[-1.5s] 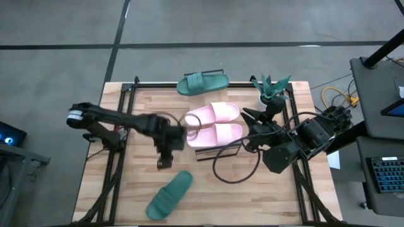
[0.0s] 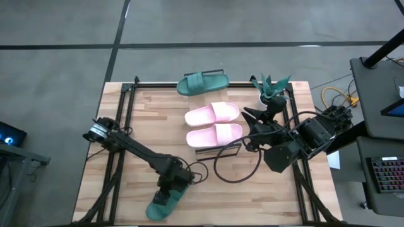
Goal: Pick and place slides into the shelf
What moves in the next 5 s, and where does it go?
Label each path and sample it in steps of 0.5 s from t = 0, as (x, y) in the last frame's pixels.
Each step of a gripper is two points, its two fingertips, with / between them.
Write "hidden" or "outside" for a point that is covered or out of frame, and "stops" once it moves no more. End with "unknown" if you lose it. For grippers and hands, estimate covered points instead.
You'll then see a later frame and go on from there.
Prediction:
green slide sandal: (169, 195) (168, 191) (167, 186) (167, 182) (165, 184) (166, 185) (167, 182) (167, 178) (170, 168) (177, 140) (186, 133)
robot's left gripper: (165, 194)/(163, 201) (159, 200)/(159, 200) (157, 195)/(157, 195) (158, 191)/(158, 191) (157, 192)/(157, 192) (156, 194)/(156, 194) (158, 194)/(158, 194) (161, 195)/(160, 197) (164, 176)/(156, 186) (162, 144)/(158, 155) (172, 140)/(171, 148)
robot's right gripper: (242, 111)/(244, 108) (242, 111)/(244, 108) (236, 129)/(236, 126) (205, 156)/(204, 155) (196, 176)/(191, 175) (186, 167)/(179, 166) (183, 165)/(176, 164) (181, 164)/(179, 164) (187, 149)/(186, 149) (201, 129)/(201, 128) (208, 123)/(208, 121)

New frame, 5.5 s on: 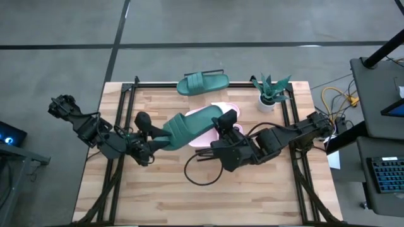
green slide sandal: (188, 129) (188, 129) (188, 127) (190, 117) (200, 106) (204, 95) stops
robot's left gripper: (171, 133)/(170, 141) (175, 125)/(176, 131) (177, 127)/(177, 127) (175, 114)/(175, 114) (191, 100)/(191, 100) (197, 88)/(197, 88) (200, 89)/(200, 89) (199, 87)/(199, 87) (197, 89)/(195, 92) (194, 82)/(190, 92) (186, 74)/(182, 84)
robot's right gripper: (213, 120)/(213, 118) (213, 120)/(213, 118) (212, 121)/(212, 120) (220, 121)/(220, 111) (232, 110)/(236, 98) (233, 110)/(238, 98) (234, 110)/(238, 98) (234, 110)/(238, 98) stops

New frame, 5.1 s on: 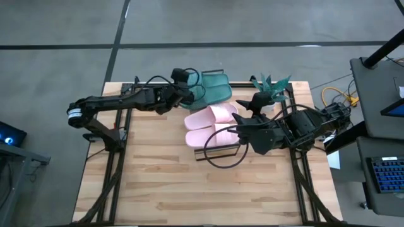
robot's left gripper: (185, 74)/(182, 83) (195, 89)/(193, 102) (206, 96)/(203, 106) (208, 93)/(208, 94) (207, 97)/(207, 97) (207, 95)/(207, 95) (212, 90)/(212, 90) (214, 87)/(214, 87) (216, 92)/(216, 92) (215, 92)/(215, 92) (221, 86)/(221, 86)

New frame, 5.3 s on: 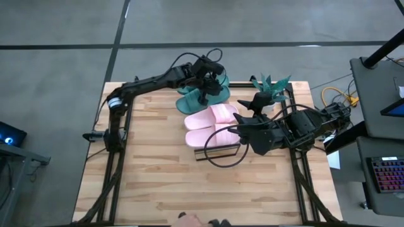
robot's left gripper: (222, 88)/(222, 88) (222, 92)/(222, 92) (211, 88)/(211, 88) (190, 109)/(190, 109) (164, 121)/(164, 121) (158, 124)/(158, 124) (160, 127)/(160, 127) stops
robot's right gripper: (234, 112)/(238, 101) (234, 112)/(238, 101) (234, 112)/(238, 101) (234, 112)/(238, 101) (234, 112)/(238, 101) (234, 112)/(238, 102) (235, 136)/(239, 126) (245, 189)/(242, 182) (236, 149)/(236, 149) (250, 135)/(250, 135) (255, 142)/(255, 142)

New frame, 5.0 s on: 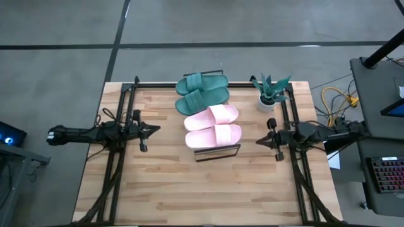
robot's left gripper: (161, 128)/(161, 128) (161, 134)/(161, 134) stops
robot's right gripper: (255, 142)/(255, 142) (253, 143)/(253, 143) (253, 140)/(253, 140) (253, 136)/(253, 136) stops

